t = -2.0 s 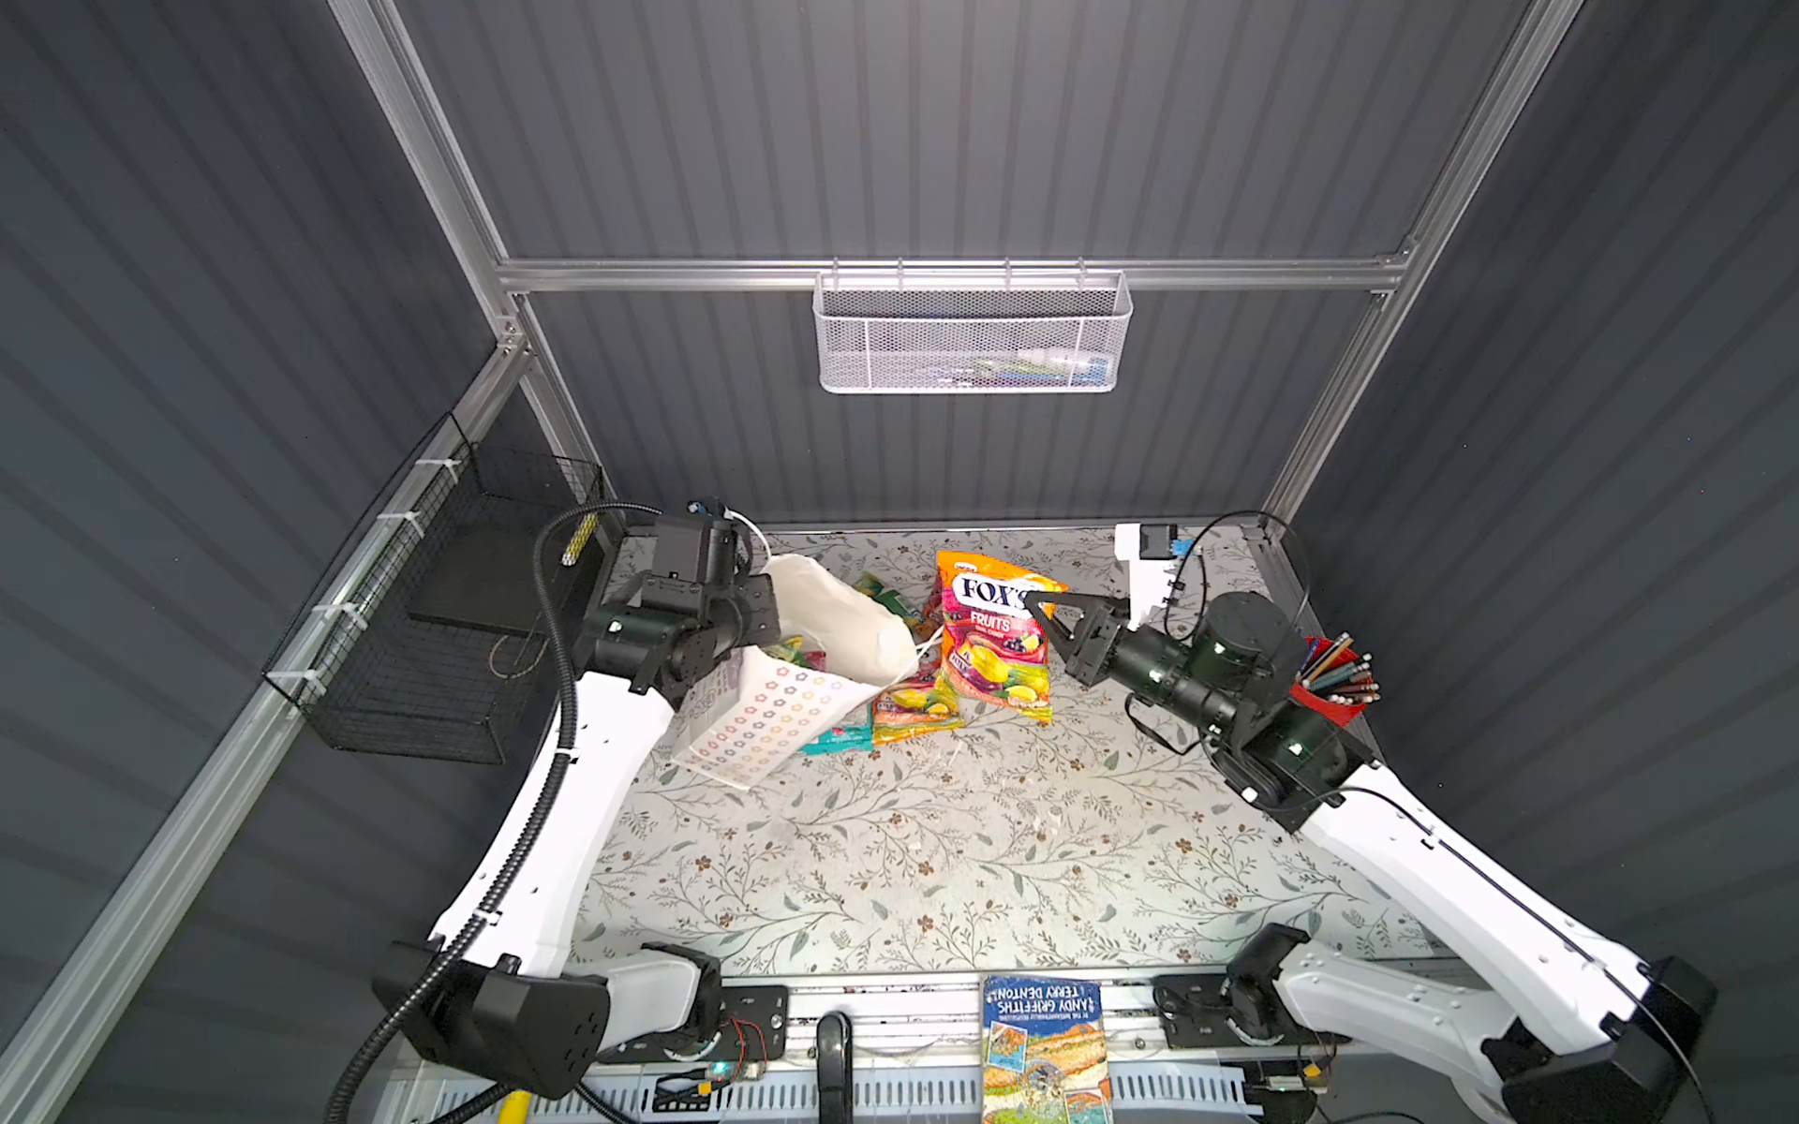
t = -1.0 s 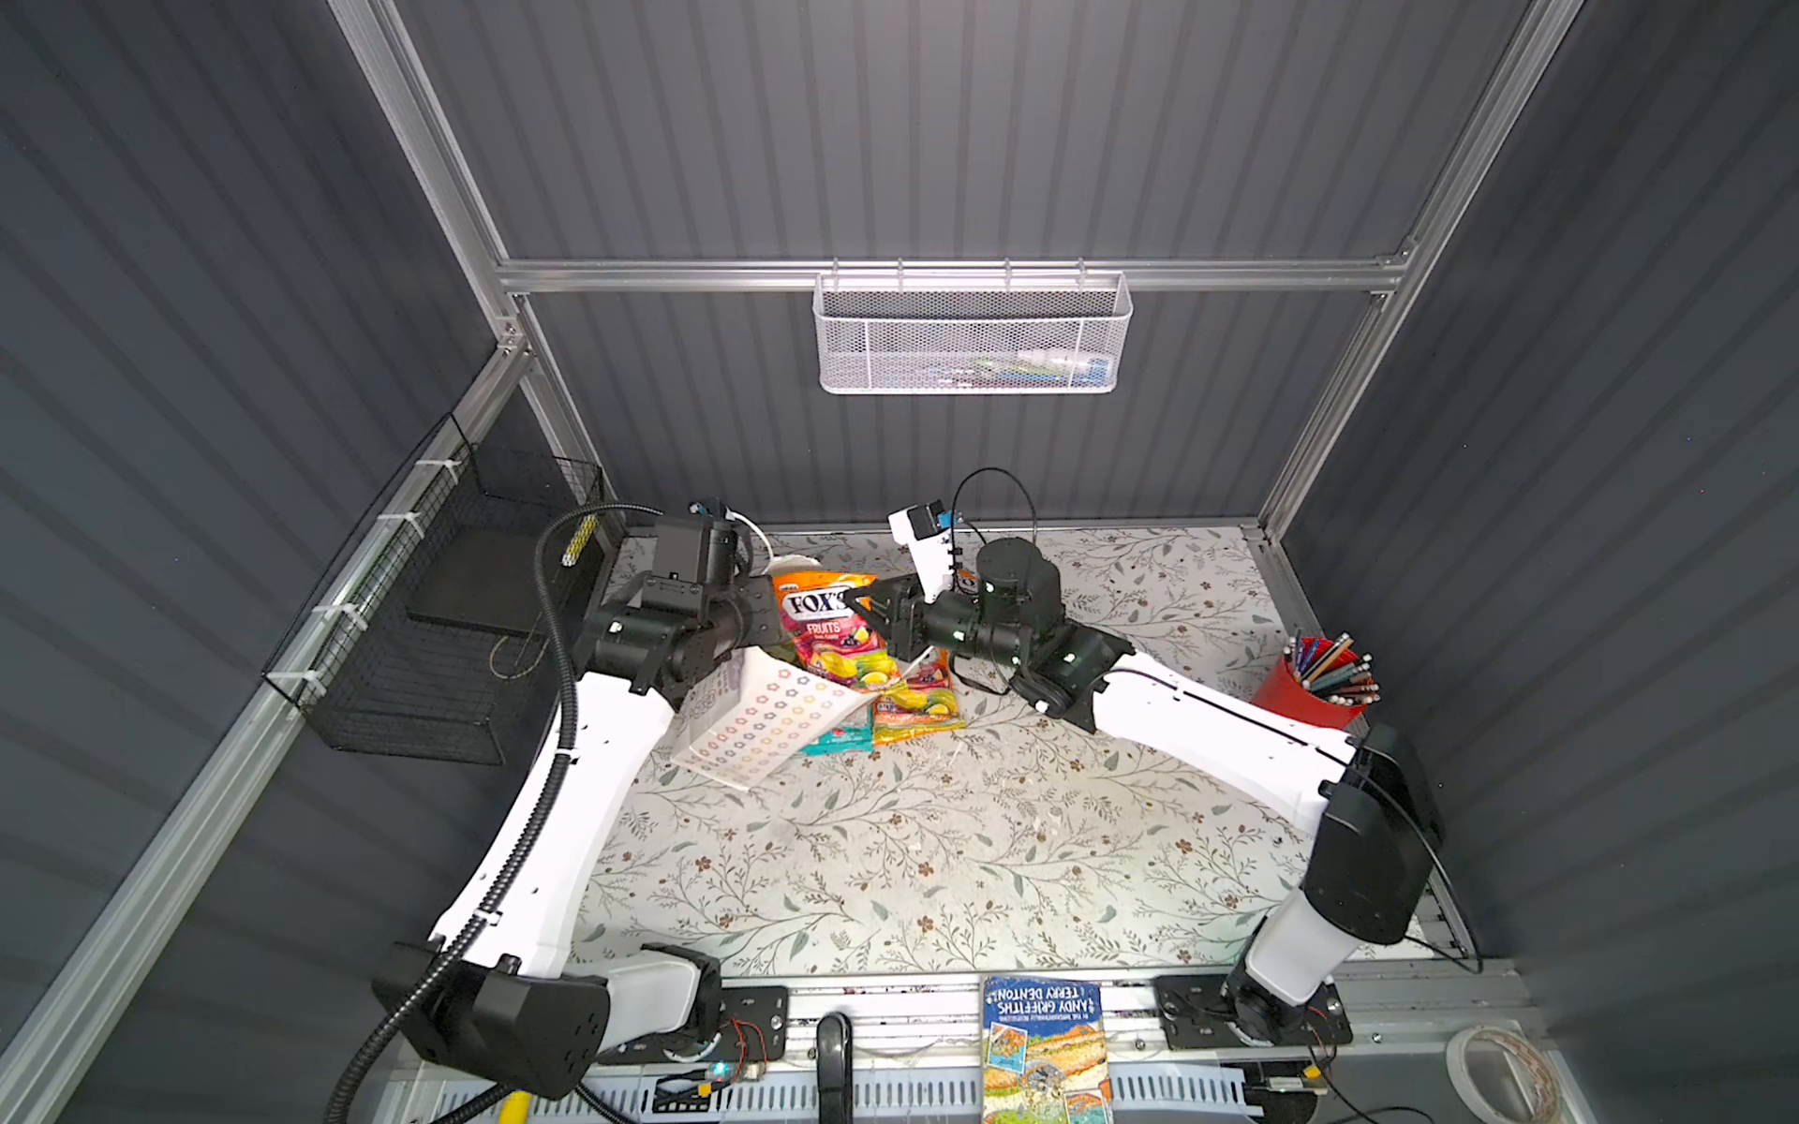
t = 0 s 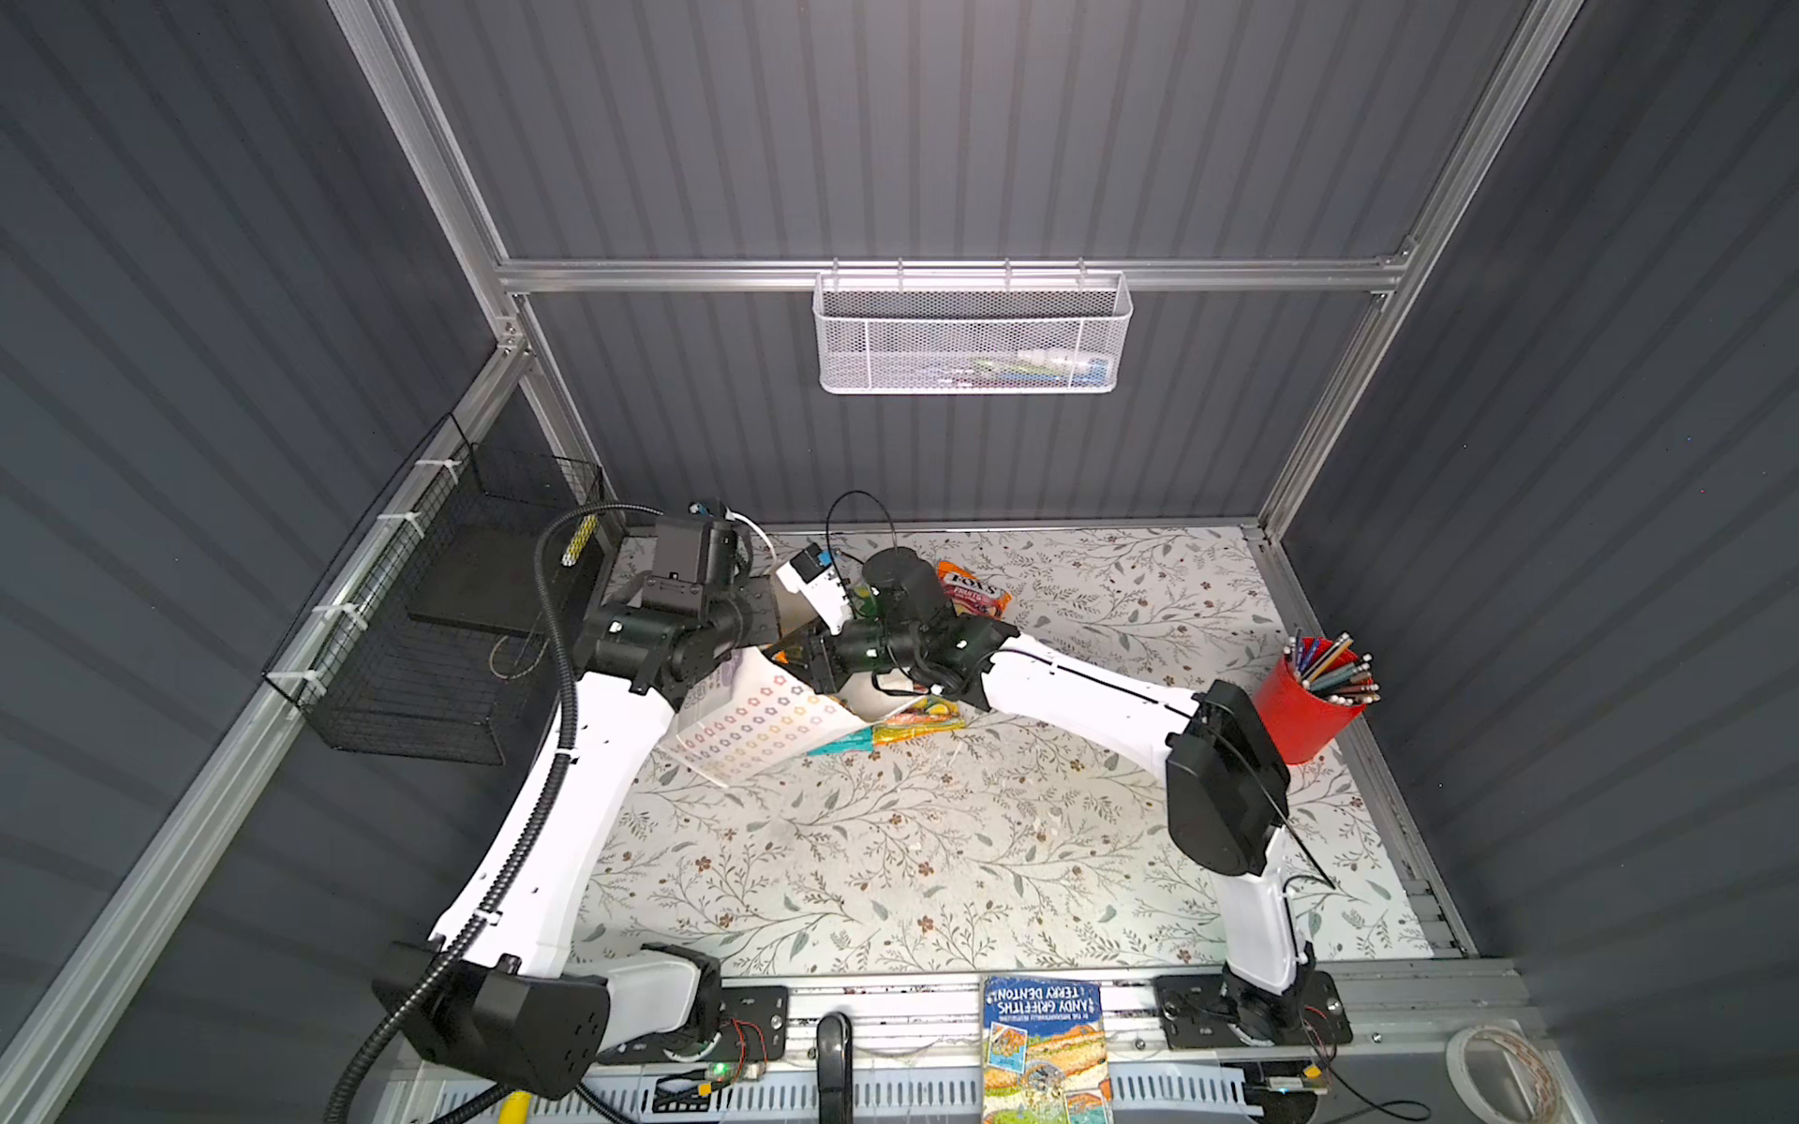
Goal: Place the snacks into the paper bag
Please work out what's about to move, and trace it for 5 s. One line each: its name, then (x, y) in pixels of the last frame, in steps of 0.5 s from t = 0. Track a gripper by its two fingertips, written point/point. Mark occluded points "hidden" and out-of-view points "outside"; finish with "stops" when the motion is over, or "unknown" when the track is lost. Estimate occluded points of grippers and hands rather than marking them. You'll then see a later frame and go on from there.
white patterned paper bag: (779, 674) (779, 674) (780, 674) (782, 674) (784, 674) (784, 674) (788, 667) (858, 651) (1071, 661) (1059, 654) (1075, 679)
orange Fox's candy packet: (796, 683) hidden (799, 679) (807, 672) (807, 672) (807, 671) (809, 663) (821, 638) hidden hidden (1062, 702)
robot's left gripper: (754, 604)/(756, 604) (753, 608)/(755, 608) (752, 608)/(753, 608) (750, 606)/(751, 606) (750, 606)/(751, 606) (749, 606)/(751, 606) (738, 605)/(739, 605) (766, 552)/(768, 551) (1029, 596)/(1030, 596) (1043, 613)/(1044, 614) (1021, 625)/(1030, 627)
robot's right gripper: (758, 662)/(761, 659) (741, 668)/(745, 663) (756, 647)/(781, 625) (836, 606)/(898, 575) (927, 688)/(984, 684) (914, 661)/(955, 677) (896, 625)/(898, 626) (956, 503)/(957, 504) (1107, 492)/(1108, 493) (1118, 559)/(1119, 560) (1150, 564)/(1150, 565)

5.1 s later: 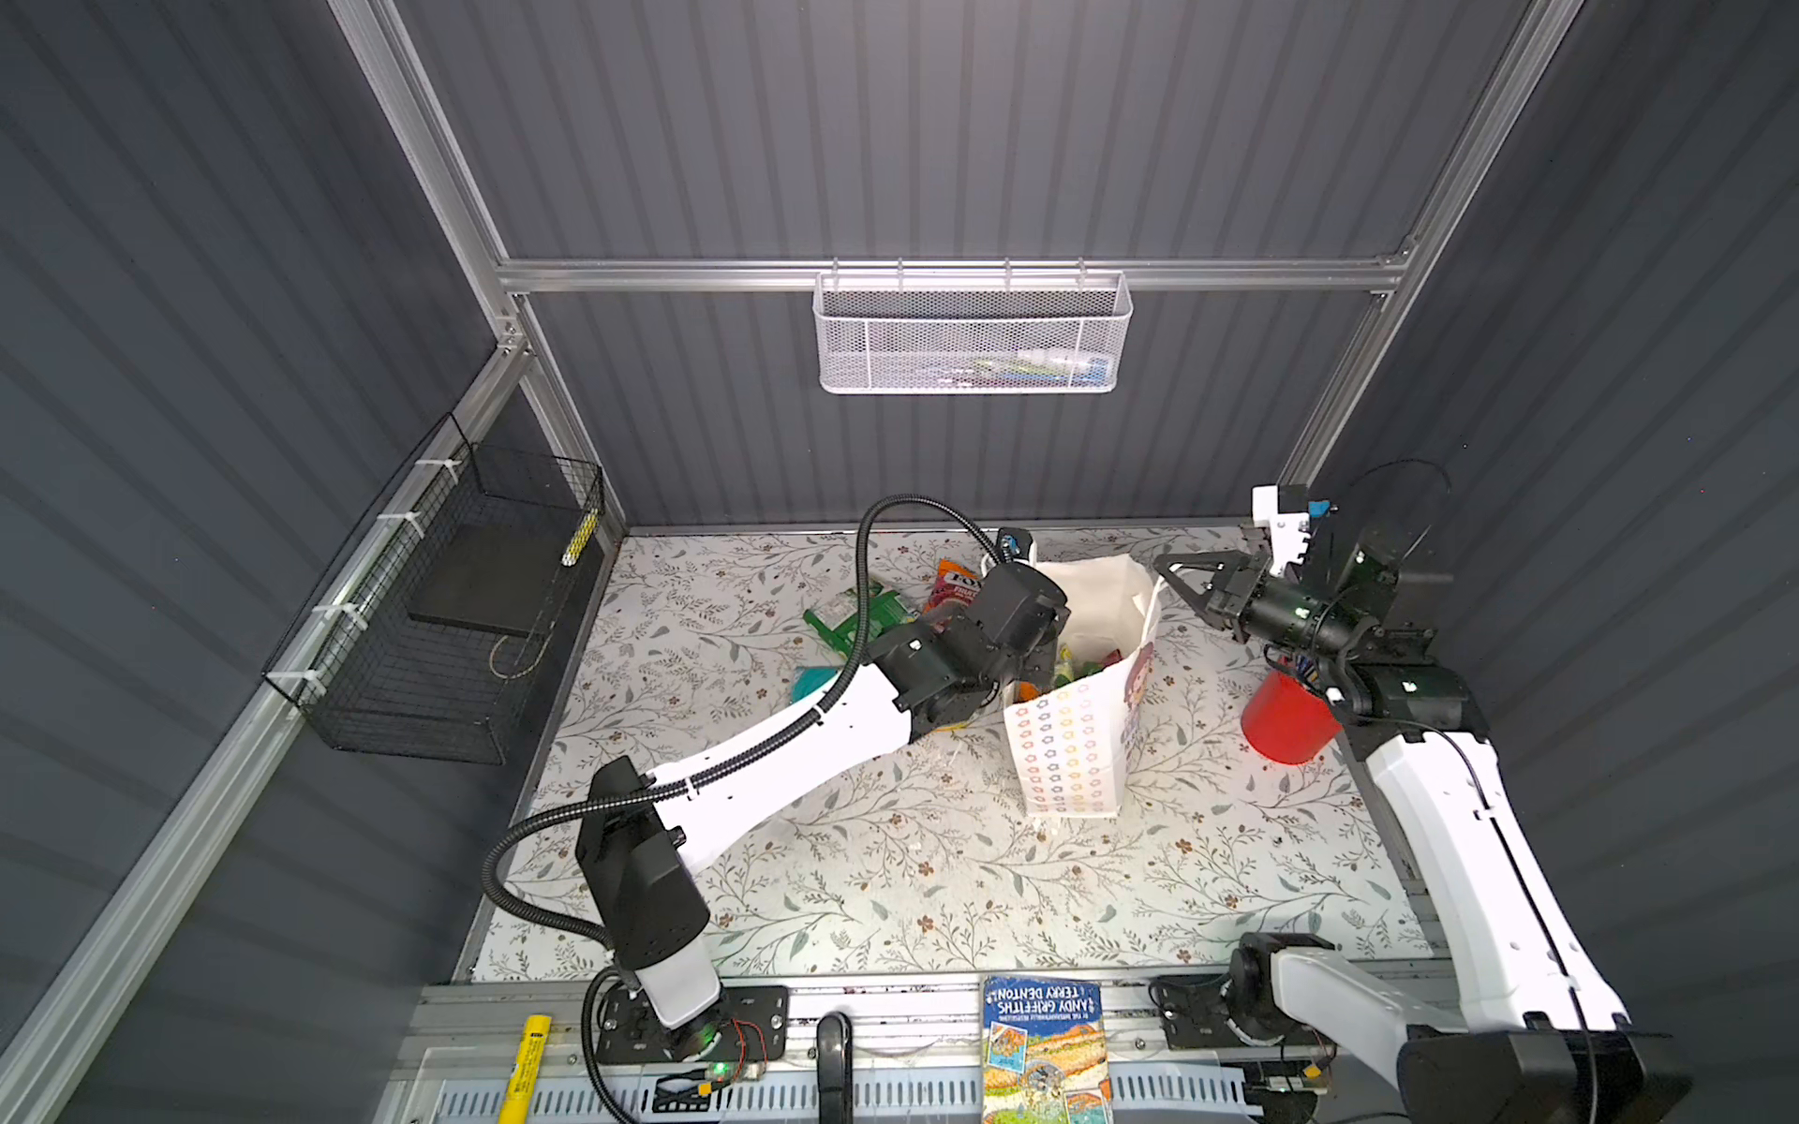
robot's left gripper: (1013, 621)/(1041, 625) (995, 611)/(1076, 632) (967, 609)/(1049, 638) (885, 628)/(970, 654) (854, 685)/(935, 709) (826, 708)/(899, 709) (820, 706)/(888, 707) (776, 736)/(842, 724) (797, 759)/(852, 727) (814, 753)/(837, 736) (805, 706)/(806, 705)
robot's right gripper: (1156, 562)/(1156, 563) (1185, 579)/(1202, 597) (1241, 623)/(1303, 662) (1171, 631)/(1240, 669) (1208, 641)/(1211, 643) (1156, 658)/(1159, 659) stops

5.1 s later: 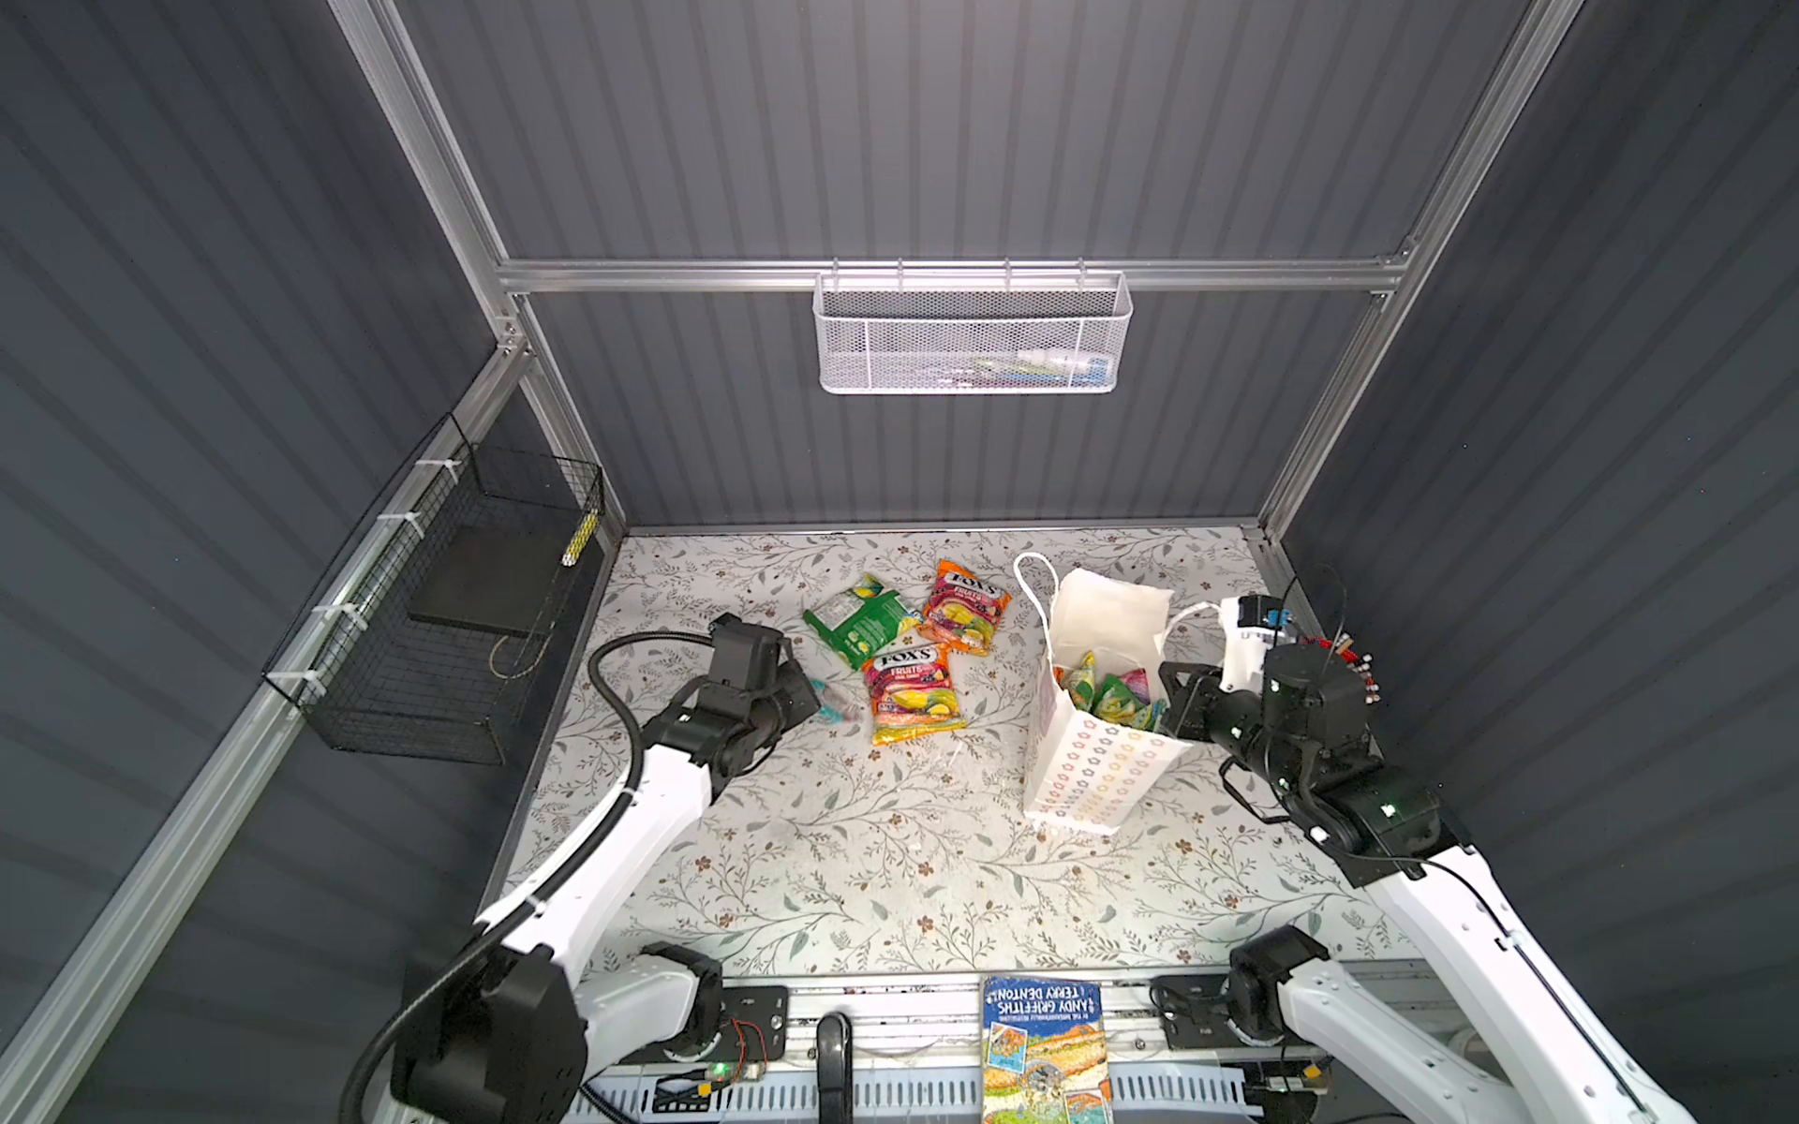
teal snack packet: (804, 700) (791, 778) (787, 804) (787, 801) (787, 795) (811, 727) (957, 622) (1150, 604) (1130, 641) (1110, 677) (1112, 683)
robot's left gripper: (799, 691)/(800, 691) (793, 602)/(797, 600) (747, 766)/(816, 738) (744, 802)/(813, 777) (764, 777)/(805, 765) (797, 728)/(808, 724) (944, 587)/(956, 586) (1139, 597)/(1152, 600) (1116, 632)/(1129, 636) (1113, 649)/(1134, 658) (1097, 628)/(1167, 657)
robot's right gripper: (1161, 668)/(1164, 668) (1162, 667)/(1165, 668) (1163, 667)/(1165, 668) (1161, 668)/(1164, 668) (1161, 668)/(1164, 668) (1161, 668)/(1164, 668) (1163, 669)/(1166, 669) (1184, 670)/(1186, 670) (1197, 672)/(1200, 673) stops

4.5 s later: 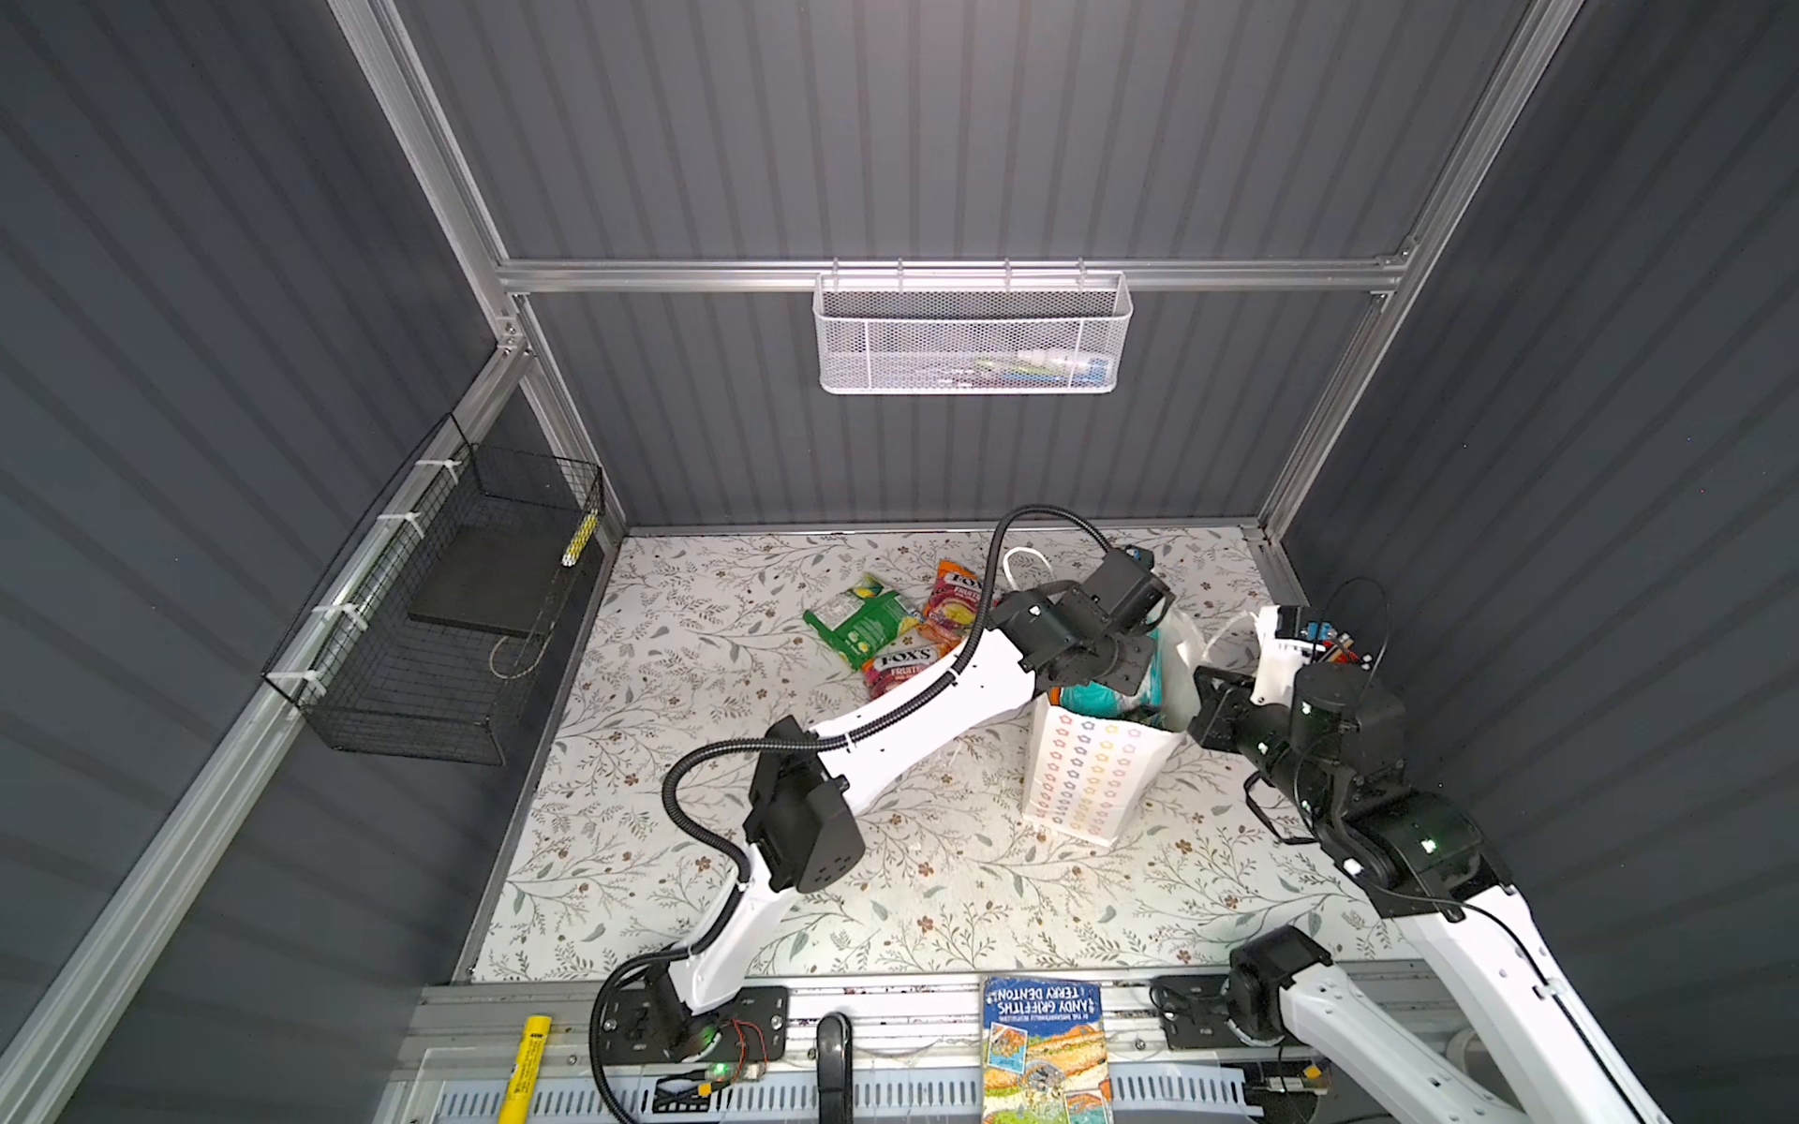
white patterned paper bag: (1107, 717) (1107, 717) (1111, 713) (1116, 710) (1111, 697) (1106, 684) (1133, 711) (1133, 711) (1131, 708) (1122, 690) (1111, 675)
robot's left gripper: (1113, 649)/(1134, 658) (1097, 628)/(1167, 657) (1040, 549)/(1129, 583) (1018, 578)/(1096, 604) (1041, 556)/(1043, 556) (1065, 549)/(1066, 550) (1082, 597)/(1083, 598) (1093, 596)/(1094, 596) (1090, 595)/(1091, 596) (1102, 540)/(1103, 541) (1072, 573)/(1088, 577)
robot's right gripper: (1198, 670)/(1201, 671) (1199, 671)/(1202, 671) (1196, 668)/(1215, 673) (1223, 643)/(1267, 657) (1220, 615)/(1223, 616) (1195, 566)/(1198, 567) (1220, 610)/(1293, 638) (1207, 666)/(1280, 709) (1222, 686)/(1234, 694) (1185, 635)/(1187, 637) (1172, 643)/(1174, 644)

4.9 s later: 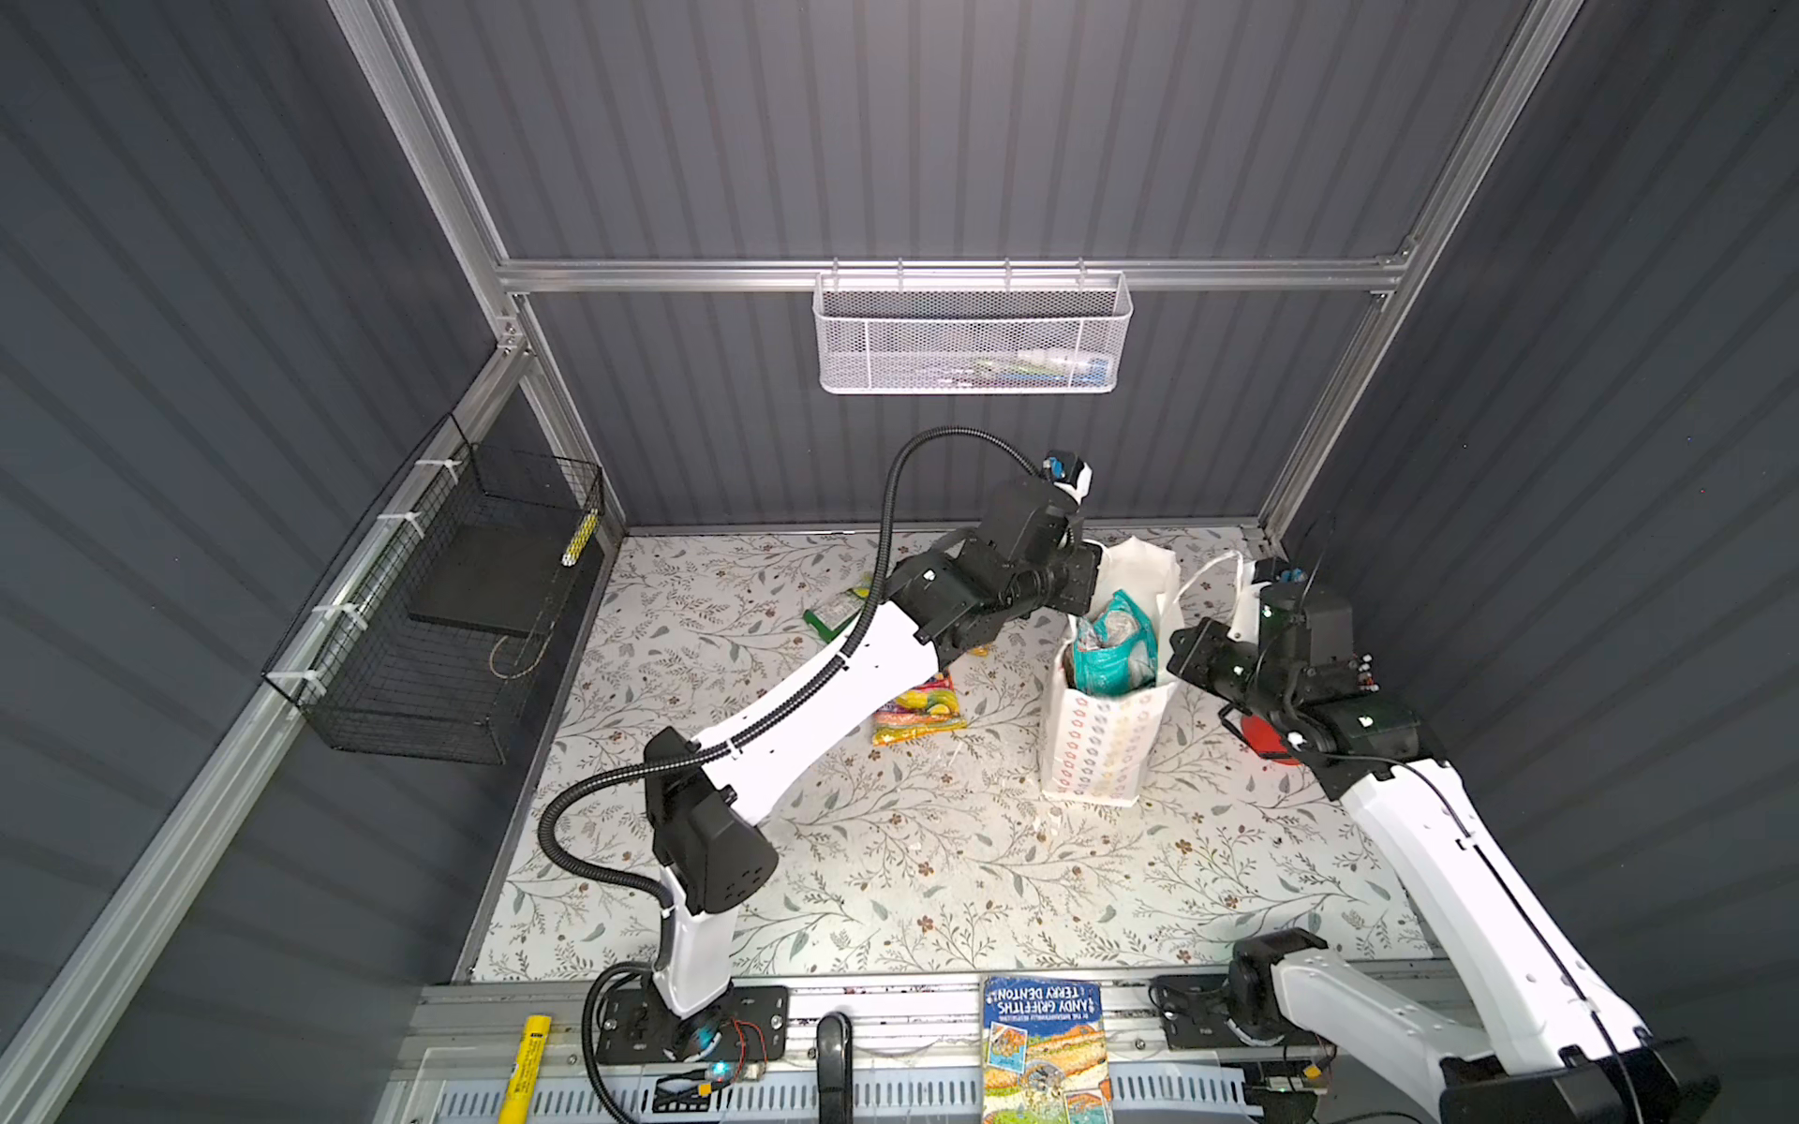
green snack packet: (860, 621) (860, 621) (860, 621) (860, 621) (860, 621) (877, 610) (870, 615) (856, 628) (887, 652) (921, 526) (1100, 533)
robot's left gripper: (1085, 557)/(1086, 557) (1018, 552)/(1100, 575) (855, 660)/(931, 661) (808, 673)/(860, 643) (844, 661)/(875, 632) (859, 643)/(871, 626) (864, 636)/(865, 636) (860, 621)/(861, 620) (896, 657)/(897, 656) (935, 512)/(936, 512) (1147, 522)/(1148, 522)
robot's right gripper: (1172, 637)/(1175, 638) (1184, 655)/(1186, 656) (1189, 668)/(1191, 669) (1177, 667)/(1179, 668) (1173, 668)/(1175, 669) (1184, 676)/(1186, 677) (1183, 676)/(1186, 676) (1179, 673)/(1181, 674) stops

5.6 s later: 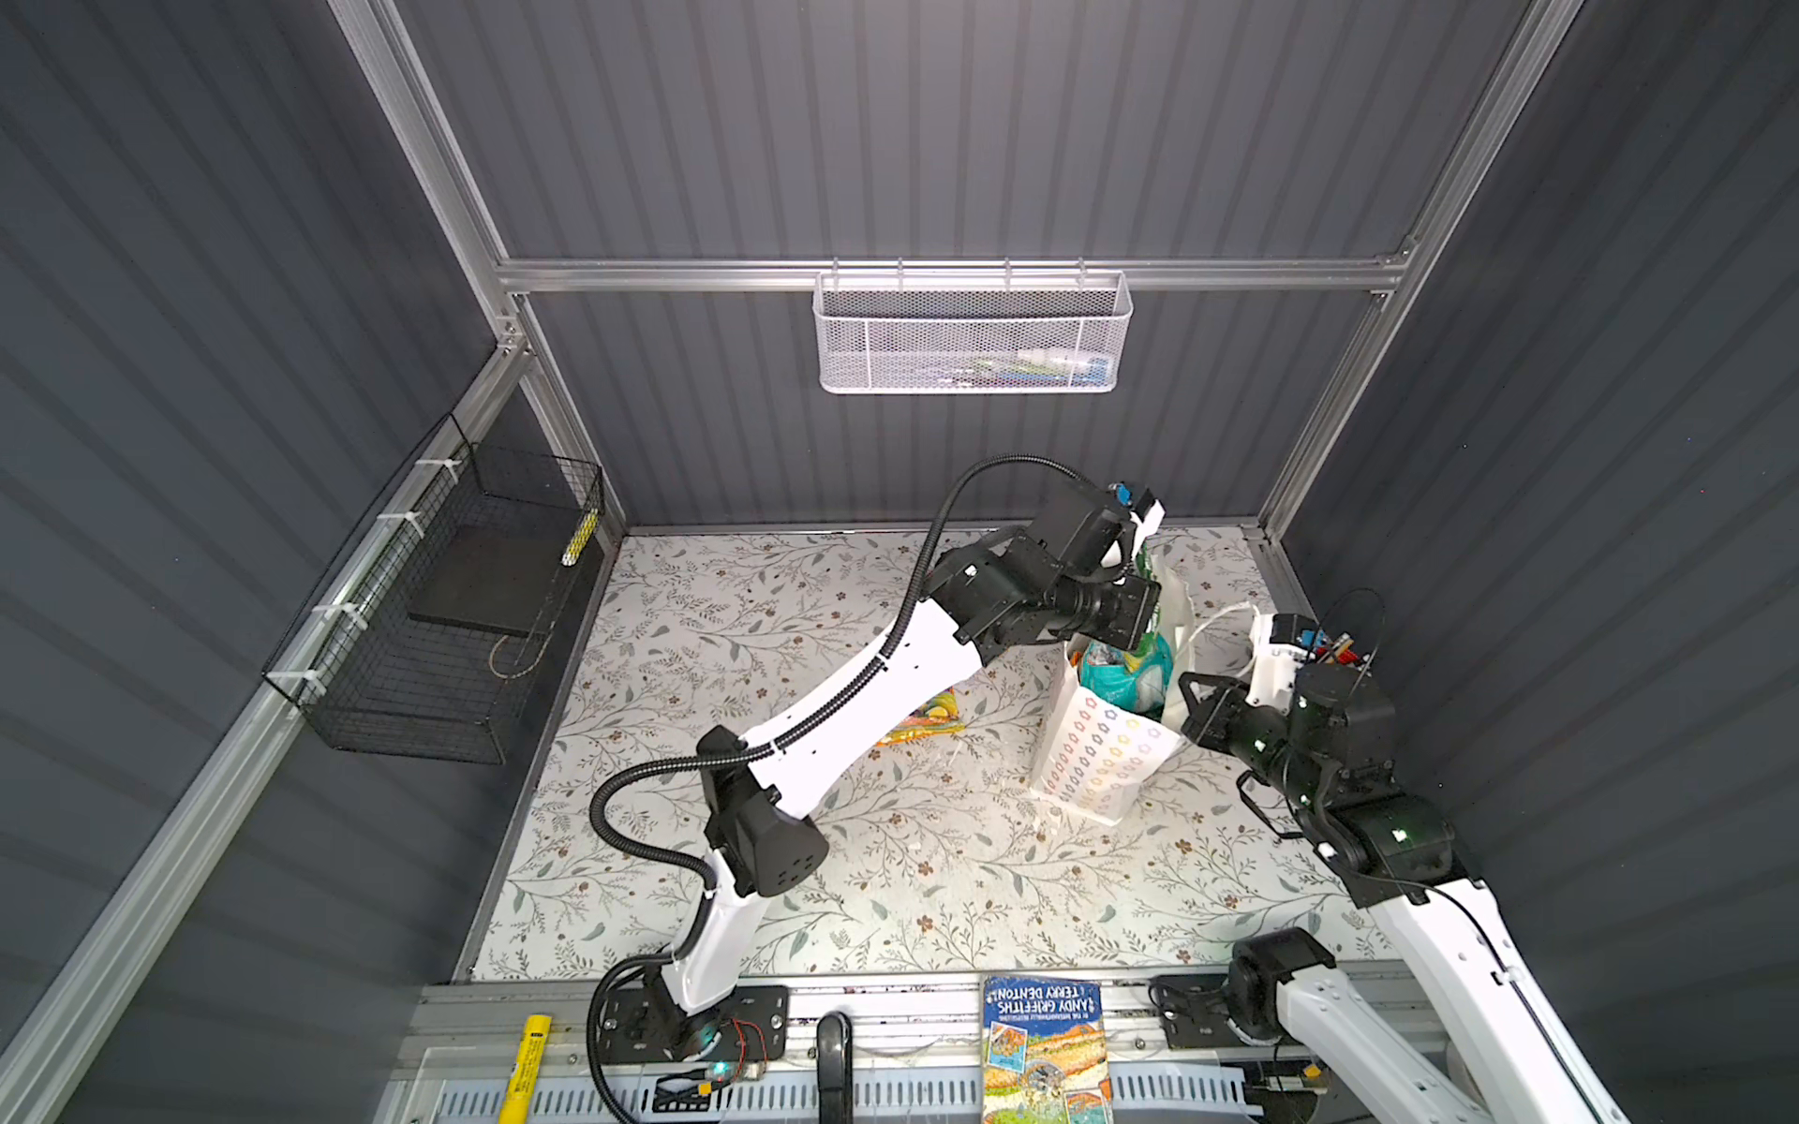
green snack packet: (1141, 613) (1151, 669) (1139, 667) stops
orange Fox's candy packet: (914, 694) (914, 694) (914, 694) (914, 694) (914, 694) (914, 694) (914, 694) (914, 694) (914, 691) (906, 678) (894, 663)
robot's left gripper: (1153, 611)/(1154, 611) (1174, 653)/(1175, 654) (1107, 635)/(1107, 636) (1088, 636)/(1100, 641) (1027, 584)/(1086, 601) (867, 660)/(943, 671) (840, 713)/(900, 705) (865, 728)/(902, 721) (884, 725)/(899, 721) (890, 707)/(893, 707) (905, 657)/(909, 657)

